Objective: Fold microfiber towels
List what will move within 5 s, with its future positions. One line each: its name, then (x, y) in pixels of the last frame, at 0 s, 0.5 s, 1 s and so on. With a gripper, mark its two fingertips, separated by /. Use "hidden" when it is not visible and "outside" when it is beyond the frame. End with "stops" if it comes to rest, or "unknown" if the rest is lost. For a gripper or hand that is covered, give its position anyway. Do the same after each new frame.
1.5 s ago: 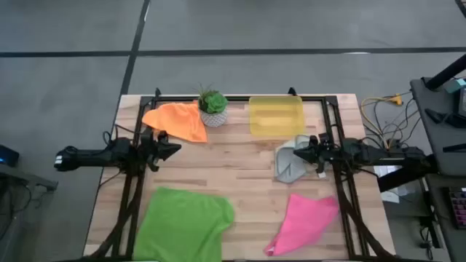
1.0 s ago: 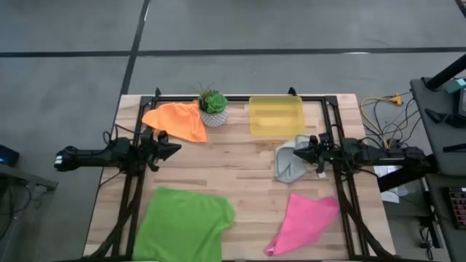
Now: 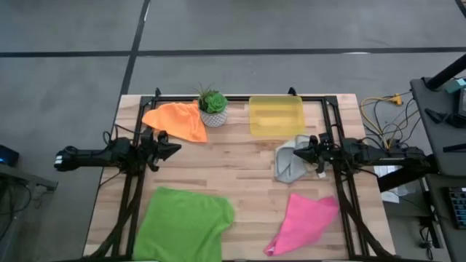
robot's left gripper: (185, 149)/(185, 149) (185, 149)/(185, 149) (185, 149)/(185, 149) (185, 149)/(185, 149) (165, 134)/(165, 134) (145, 108)/(145, 108) (180, 109)/(180, 109) (187, 110)/(187, 110) (193, 115)/(193, 115) (199, 118)/(199, 118) (202, 119)/(202, 119)
robot's right gripper: (293, 153)/(293, 152) (293, 153)/(293, 152) (293, 153)/(293, 152) (293, 147)/(293, 147) (307, 125)/(307, 125) (322, 105)/(322, 105) (299, 127)/(300, 127) (292, 149)/(293, 142) (289, 149)/(290, 143) (289, 149)/(291, 144) (287, 139)/(287, 139)

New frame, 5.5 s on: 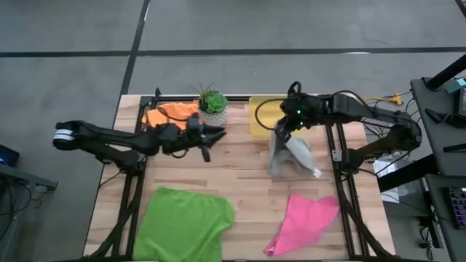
gray microfiber towel: (290, 152) (271, 150) (267, 154) (267, 160) (267, 166) (259, 162) (246, 147) (239, 130) (246, 131) (253, 156) (257, 173)
robot's left gripper: (225, 128)/(227, 132) (250, 131)/(255, 142) (247, 139)/(250, 150) (247, 162)/(245, 171) (244, 172)/(243, 175) (228, 167)/(228, 167) (208, 133)/(208, 133) (202, 97)/(202, 97) (213, 125)/(213, 125) (209, 181)/(209, 181) (208, 193)/(208, 193)
robot's right gripper: (278, 122)/(278, 122) (269, 116)/(269, 116) (268, 124)/(268, 124) (268, 137)/(268, 137) (273, 136)/(273, 136) (274, 131)/(274, 131) (275, 124)/(275, 124) (291, 91)/(291, 91) (290, 128)/(290, 128) (289, 178)/(289, 178) (290, 198)/(290, 198)

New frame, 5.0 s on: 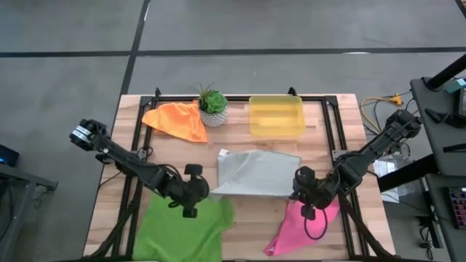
gray microfiber towel: (257, 173) (250, 170) (244, 129) (240, 108) (245, 132) (247, 149) (248, 157) (248, 163) (248, 167) stops
robot's left gripper: (208, 193)/(208, 193) (210, 167)/(210, 167) (199, 97)/(199, 97) (203, 90)/(203, 90) (214, 144)/(214, 144) (215, 176)/(215, 176) (213, 189)/(213, 189) (212, 199)/(212, 199) (208, 204)/(208, 204) stops
robot's right gripper: (290, 198)/(290, 198) (292, 167)/(292, 167) (298, 96)/(298, 96) (292, 102)/(292, 102) (288, 152)/(288, 152) (290, 172)/(290, 172) (289, 186)/(289, 186) (292, 194)/(292, 194) (292, 197)/(292, 197) (292, 203)/(292, 203) (289, 200)/(289, 200)

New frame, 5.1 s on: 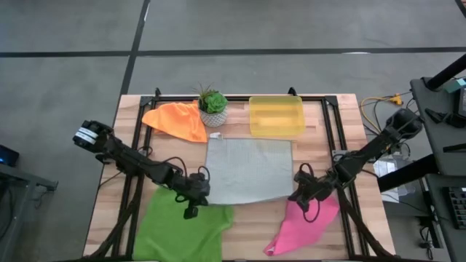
gray microfiber towel: (249, 170) (250, 168) (250, 165) (250, 161) (250, 158) (251, 157) (252, 156) (252, 155) (252, 155) (255, 159) (258, 169)
robot's left gripper: (208, 205)/(208, 205) (212, 192)/(212, 192) (215, 182)/(215, 182) (217, 162)/(217, 162) (215, 148)/(215, 148) (215, 147)/(215, 147) (214, 138)/(214, 139) (217, 133)/(220, 139) (220, 154)/(220, 155) (222, 175)/(223, 175) (245, 208)/(245, 208)
robot's right gripper: (288, 198)/(288, 198) (287, 196)/(287, 196) (285, 187)/(285, 187) (289, 167)/(289, 167) (290, 150)/(290, 150) (291, 145)/(291, 145) (293, 141)/(293, 141) (284, 137)/(288, 134) (279, 139)/(281, 137) (277, 155)/(279, 153) (281, 166)/(281, 163)

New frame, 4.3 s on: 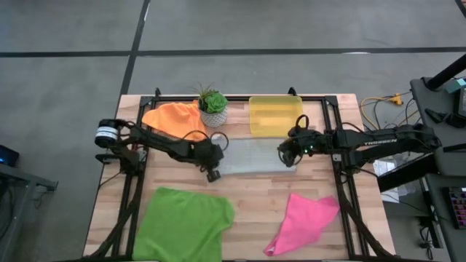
gray microfiber towel: (253, 156) (257, 165) (260, 174) (263, 183) (257, 183) (252, 182) (246, 181) (245, 181) (245, 181) (248, 183) (251, 184)
robot's left gripper: (218, 164)/(218, 164) (240, 201)/(240, 201) (257, 184)/(257, 184) (280, 159)/(280, 159) (270, 155)/(270, 155) (258, 153)/(258, 153) (238, 157)/(238, 157) (237, 155)/(237, 155) (236, 197)/(236, 197) (252, 206)/(252, 206) (238, 203)/(238, 203)
robot's right gripper: (277, 149)/(279, 147) (278, 163)/(279, 161) (289, 163)/(290, 161) (294, 158)/(294, 157) (295, 154)/(295, 152) (296, 154)/(296, 152) (295, 154)/(296, 152) (294, 154)/(295, 152) (292, 158)/(293, 156) (292, 160)/(292, 158) (285, 188)/(285, 185)

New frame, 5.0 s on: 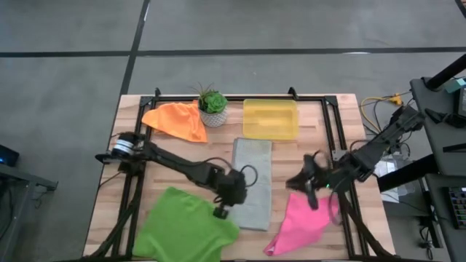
gray microfiber towel: (251, 184) (251, 184) (251, 184) (251, 183) (251, 180) (251, 179) (251, 179) (251, 179) (251, 178) (250, 180) (251, 173)
robot's left gripper: (238, 203)/(238, 203) (236, 212)/(235, 214) (239, 211)/(233, 220) (240, 211)/(234, 220) (242, 208)/(237, 218) (244, 208)/(243, 219) (244, 214)/(243, 224) (242, 218)/(242, 219) (238, 219)/(238, 219) (238, 220)/(238, 220) (242, 175)/(242, 175)
robot's right gripper: (285, 188)/(285, 185) (269, 226)/(268, 215) (264, 235)/(261, 228) (265, 227)/(264, 225) (258, 213)/(258, 213) (260, 208)/(260, 208) (262, 207)/(262, 207) (261, 206)/(261, 205) (261, 205)/(261, 205) (266, 208)/(266, 208) (269, 174)/(269, 174)

